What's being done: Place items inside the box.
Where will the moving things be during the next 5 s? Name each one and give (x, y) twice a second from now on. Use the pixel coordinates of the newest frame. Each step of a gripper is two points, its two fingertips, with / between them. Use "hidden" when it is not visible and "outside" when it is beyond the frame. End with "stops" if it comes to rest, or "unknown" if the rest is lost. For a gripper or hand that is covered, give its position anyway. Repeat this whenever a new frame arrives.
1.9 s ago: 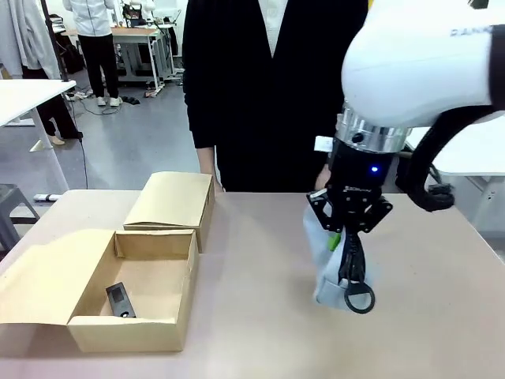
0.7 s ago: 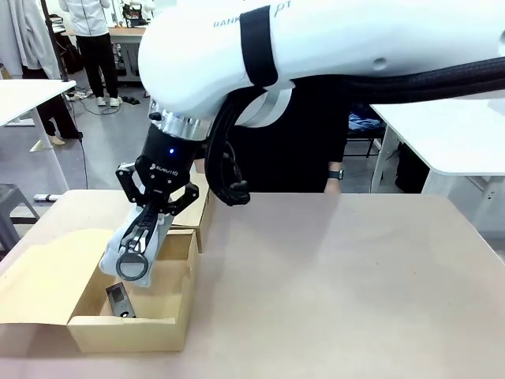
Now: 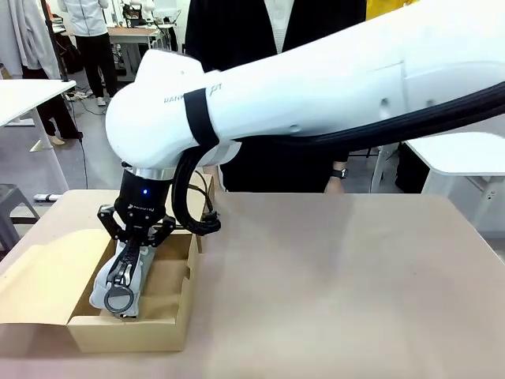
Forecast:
robot's right gripper: (132, 259)/(128, 258) (137, 273)/(134, 273) (153, 273)/(120, 267) (157, 269)/(116, 262) (163, 258)/(118, 246) (253, 222)/(214, 191) (360, 258)/(340, 214) (377, 264)/(358, 221) (430, 266)/(416, 216) (444, 274)/(428, 224) (443, 273)/(427, 223)

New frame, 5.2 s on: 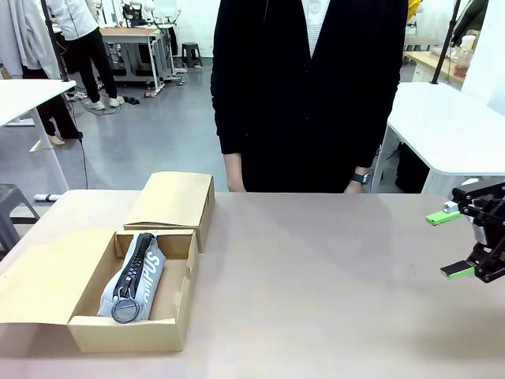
robot's left gripper: outside outside/(4, 179) outside outside/(9, 198) (1, 251)/(21, 213) outside/(11, 235) outside outside/(2, 279) outside/(10, 277) (27, 297)/(39, 266) (45, 280)/(55, 248)

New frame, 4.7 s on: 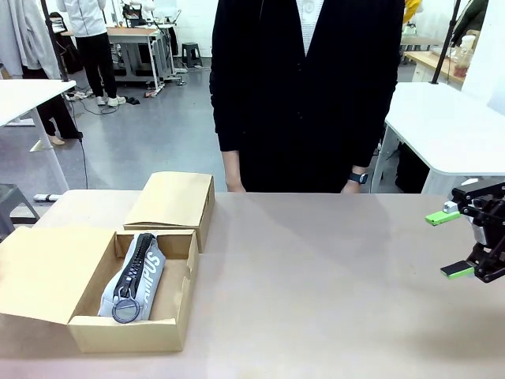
grey zippered pencil case: (133, 280) (133, 280) (133, 280) (134, 280) (141, 280) (154, 282) (160, 283) stops
cardboard box with hinged lid: (98, 284) (97, 277) (101, 270) (122, 276) (136, 284) stops
robot's left gripper: (36, 291)/(48, 259) (44, 267)/(54, 235) (30, 242)/(42, 205) (81, 236)/(96, 198) (133, 263)/(150, 227) (150, 283)/(167, 248) (152, 285)/(169, 250) (82, 260)/(111, 232) outside/(31, 243) outside/(27, 246) outside/(27, 244)

